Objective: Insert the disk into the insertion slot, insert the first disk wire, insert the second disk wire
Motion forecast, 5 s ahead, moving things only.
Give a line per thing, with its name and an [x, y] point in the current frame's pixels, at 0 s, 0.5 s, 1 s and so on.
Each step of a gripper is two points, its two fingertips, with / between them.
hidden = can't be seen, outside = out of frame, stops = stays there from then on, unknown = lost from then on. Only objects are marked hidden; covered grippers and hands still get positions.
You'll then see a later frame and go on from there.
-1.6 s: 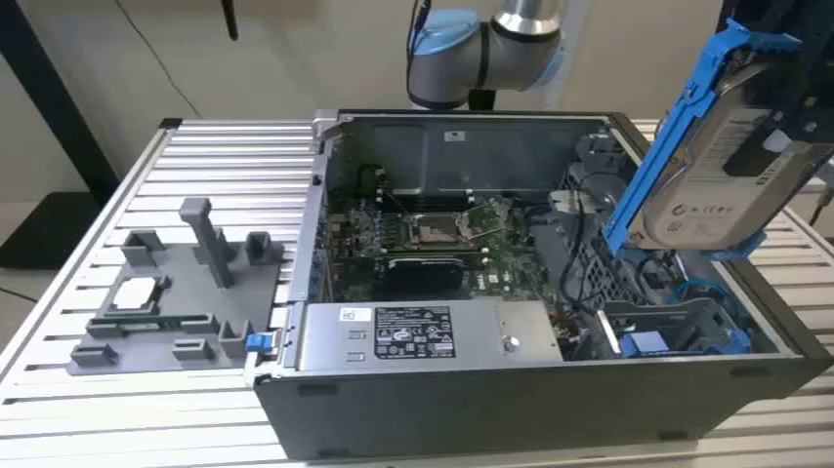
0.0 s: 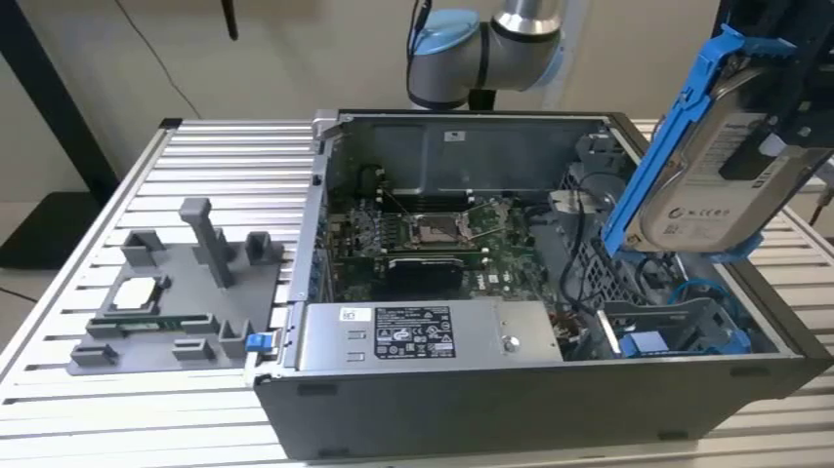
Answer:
hard disk in blue caddy: [719, 157] [720, 168] [721, 178] [722, 189] [717, 199] [712, 209] [712, 215] [714, 222] [716, 232] [714, 237] [710, 239]
gripper: [723, 167]/[723, 167] [728, 178]/[728, 178] [730, 186]/[730, 186] [729, 195]/[729, 195] [725, 204]/[725, 204] [720, 211]/[720, 211] [719, 217]/[719, 217] [722, 225]/[722, 225] [724, 231]/[724, 231] [723, 235]/[723, 235] [718, 237]/[718, 237]

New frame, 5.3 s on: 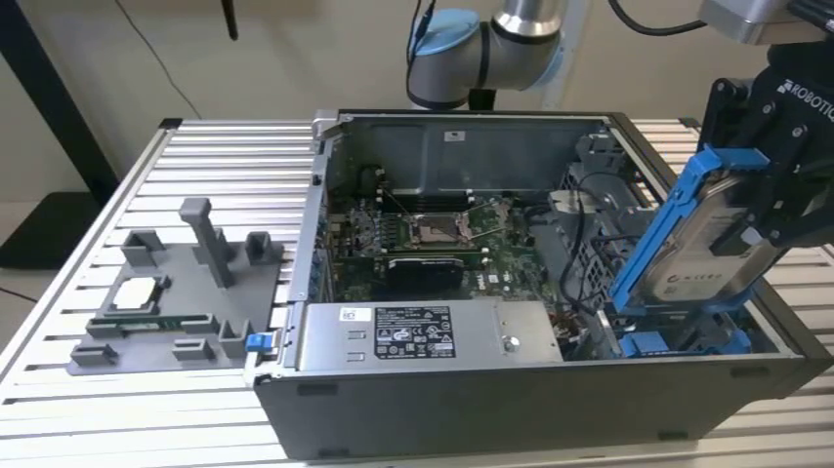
hard disk in blue caddy: [708, 241] [703, 245] [699, 249] [694, 253] [691, 256] [687, 260] [684, 264] [681, 267] [677, 271] [676, 273] [658, 318]
gripper: [715, 239]/[715, 239] [713, 241]/[713, 241] [709, 249]/[709, 249] [708, 253]/[708, 253] [707, 255]/[707, 255] [705, 258]/[705, 258] [702, 262]/[702, 262] [697, 268]/[697, 268] [692, 275]/[692, 275] [692, 275]/[692, 275] [673, 228]/[732, 310]

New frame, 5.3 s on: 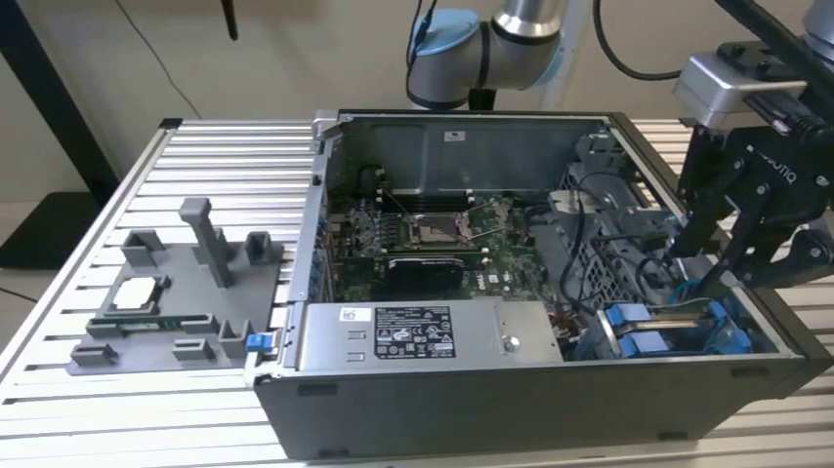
gripper: [675, 225]/[734, 307] [681, 216]/[742, 298] [673, 209]/[733, 289] [656, 200]/[711, 276] [648, 197]/[700, 271] [644, 198]/[695, 270] [641, 201]/[691, 273] stops

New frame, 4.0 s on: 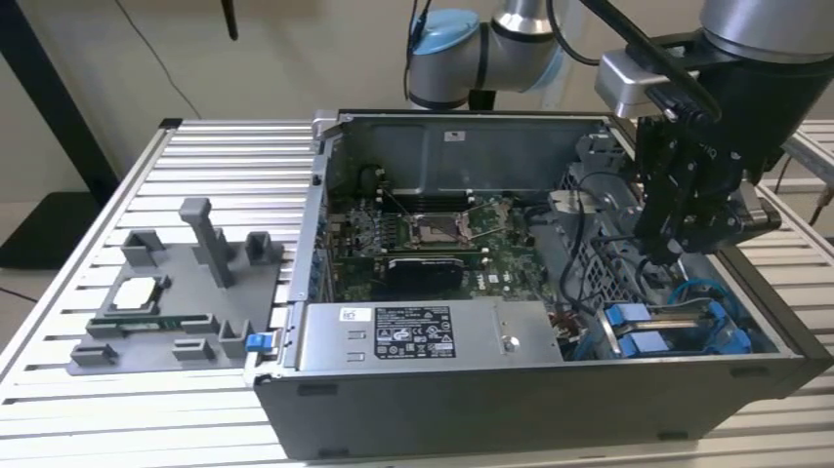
gripper: [636, 203]/[687, 275] [637, 203]/[688, 275] [636, 203]/[688, 274] [656, 245]/[656, 245] [656, 245]/[656, 245] [656, 245]/[656, 245] [656, 245]/[656, 245] [657, 248]/[657, 248] [659, 255]/[659, 255] [662, 260]/[662, 260] [664, 264]/[664, 264]

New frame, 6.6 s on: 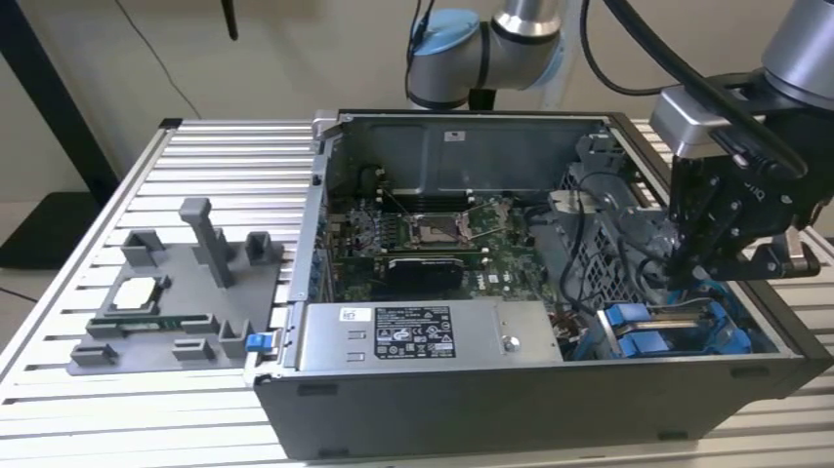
black disk wire: [642, 251] [645, 248] [648, 244] [652, 241] [655, 240] stops
gripper: [681, 277]/[681, 277] [686, 281]/[686, 281] [691, 283]/[691, 283] [694, 285]/[694, 285] [695, 287]/[695, 287] [694, 289]/[694, 289] [693, 292]/[693, 292] stops

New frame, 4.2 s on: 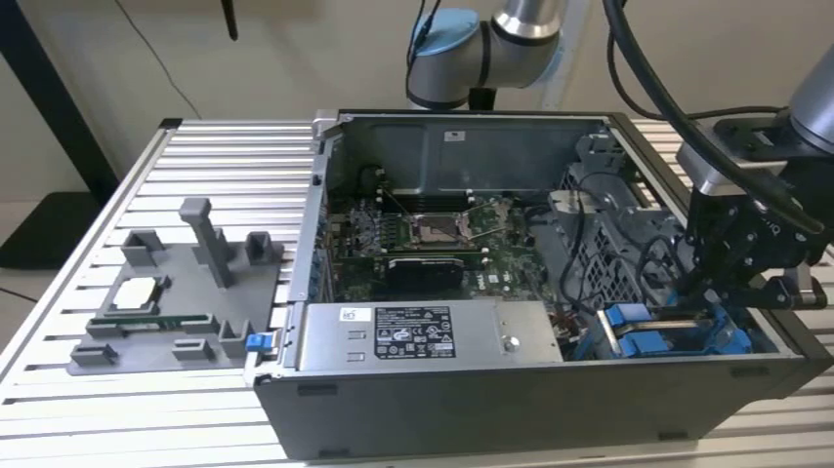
gripper: [693, 296]/[693, 296] [693, 297]/[693, 297] [693, 297]/[693, 297] [692, 298]/[692, 298] [690, 302]/[690, 302] [674, 259]/[721, 337] [682, 247]/[730, 327] [690, 235]/[742, 315] [691, 232]/[744, 312] [691, 231]/[744, 310] [692, 216]/[745, 293]

